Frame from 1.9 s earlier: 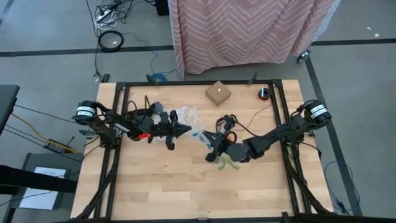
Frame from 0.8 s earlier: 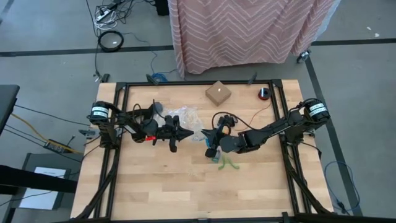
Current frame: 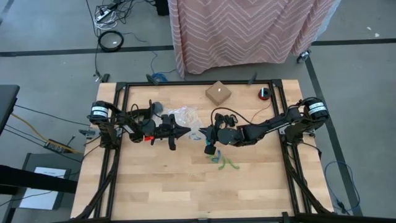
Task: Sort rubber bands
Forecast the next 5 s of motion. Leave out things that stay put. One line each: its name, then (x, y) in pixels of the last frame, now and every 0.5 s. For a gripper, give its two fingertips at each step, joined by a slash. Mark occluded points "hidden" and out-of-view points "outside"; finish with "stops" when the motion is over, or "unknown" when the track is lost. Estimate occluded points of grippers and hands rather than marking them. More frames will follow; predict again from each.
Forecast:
blue rubber band: (194, 137) (192, 137) (196, 143) (193, 141) (190, 138) (186, 134) stops
robot's left gripper: (191, 129)/(191, 129) (191, 129)/(191, 129) (186, 129)/(186, 129) (186, 128)/(186, 128) (184, 126)/(184, 126) (180, 126)/(180, 126) stops
robot's right gripper: (199, 130)/(199, 130) (198, 131)/(198, 131) (198, 138)/(199, 132) (214, 141)/(216, 133) (215, 147)/(217, 140) (215, 138)/(218, 131) (216, 136)/(217, 129) (215, 137)/(215, 132) (213, 128)/(213, 128) (202, 114)/(202, 114) (185, 126)/(185, 126)

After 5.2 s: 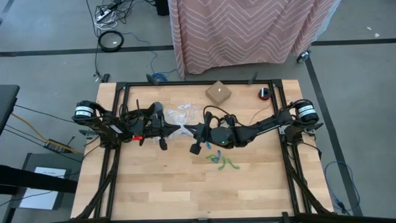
blue rubber band: (207, 141) (207, 141) (207, 141) (207, 141) (207, 141) (207, 141) (207, 141) (207, 141) (207, 141) (200, 136) (197, 130)
robot's right gripper: (185, 126)/(185, 126) (187, 125)/(187, 125) (187, 125)/(187, 125) (190, 126)/(190, 126) (189, 129)/(189, 128) (189, 129)/(191, 126) (206, 142)/(207, 139) (208, 149)/(210, 146) (210, 145)/(210, 145) (205, 139)/(205, 139) (200, 135)/(200, 135)

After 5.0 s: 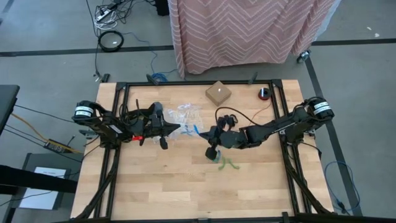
robot's right gripper: (200, 135)/(200, 135) (198, 136)/(198, 136) (199, 135)/(199, 135) (201, 134)/(201, 134) (200, 129)/(200, 129) (198, 127)/(198, 127) (197, 126)/(197, 126) (198, 128)/(198, 128) (198, 131)/(199, 125) (217, 156)/(218, 151) (218, 154)/(220, 150)

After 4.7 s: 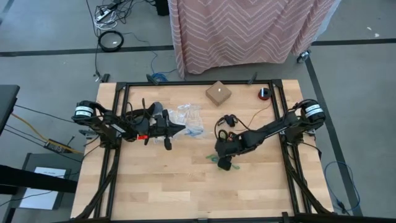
blue rubber band: (217, 157) (217, 157) hidden hidden hidden hidden (197, 126) (195, 129) stops
robot's right gripper: (220, 156)/(221, 151) (219, 151)/(221, 147) (218, 153)/(220, 148) (217, 154)/(219, 150) (218, 152)/(219, 151) (211, 146)/(211, 146) (199, 127)/(199, 127) (195, 125)/(195, 125) (193, 133)/(193, 133) (196, 133)/(196, 133) (195, 129)/(195, 129)

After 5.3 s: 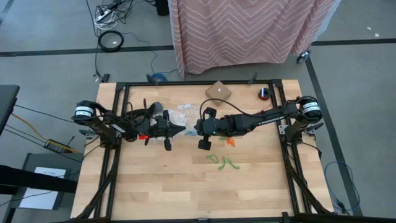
clear plastic zip bag: (194, 130) (194, 130) (194, 129) (195, 129) (195, 129) (195, 129) (195, 129) (195, 128) (196, 126) (196, 119) (195, 110)
blue rubber band: (191, 133) (191, 133) (191, 133) (192, 133) (192, 133) (192, 133) (192, 132) (193, 132) (195, 129) (196, 121) (194, 111)
blue rubber band: (194, 132) (194, 132) (194, 132) (195, 132) (195, 132) (195, 131) (196, 131) (196, 130) (198, 128) (198, 120) (195, 110)
blue rubber band: (194, 130) (195, 131) (194, 131) (196, 133) (196, 132) (196, 132) (196, 132) (197, 131) (199, 128) (199, 121) (197, 112)
robot's right gripper: (195, 128)/(195, 128) (197, 130)/(197, 130) (196, 133)/(196, 130) (200, 136)/(200, 129) (218, 140)/(220, 133) (211, 135)/(213, 129) (211, 132)/(211, 131) (212, 131)/(212, 131) (214, 124)/(214, 124) (216, 121)/(216, 121) (206, 119)/(206, 119)

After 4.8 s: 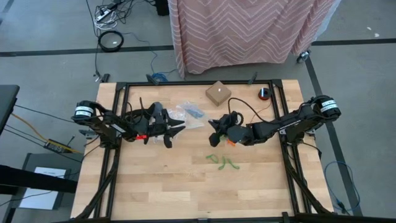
clear plastic zip bag: (195, 113) (195, 106) (196, 98) (194, 94) (192, 93) (191, 96) (190, 98) (188, 100) (186, 108) (194, 133) (194, 147)
blue rubber band: (194, 113) (194, 107) (194, 100) (192, 97) (191, 97) (190, 101) (188, 104) (188, 107) (188, 113) (196, 137) (195, 154)
blue rubber band: (195, 113) (195, 106) (195, 100) (193, 96) (191, 96) (191, 100) (189, 103) (189, 106) (188, 112) (197, 137) (195, 153)
blue rubber band: (197, 115) (197, 108) (196, 102) (194, 98) (193, 99) (191, 103) (189, 105) (189, 108) (189, 114) (197, 139) (195, 155)
robot's left gripper: (185, 122)/(185, 127) (195, 131)/(196, 136) (194, 115)/(197, 120) (194, 113)/(197, 118) (194, 111)/(198, 116) (196, 111)/(199, 115) (195, 112)/(198, 115) (193, 112)/(193, 112) (190, 114)/(190, 114) (196, 138)/(196, 138) (193, 156)/(193, 156)
robot's right gripper: (209, 121)/(209, 121) (206, 117)/(206, 117) (205, 112)/(205, 112) (198, 110)/(198, 110) (196, 111)/(196, 111) (194, 115)/(194, 115) (194, 114)/(194, 114) (193, 118)/(193, 117) (196, 121)/(200, 116) (200, 120)/(203, 113) (207, 137)/(206, 131)

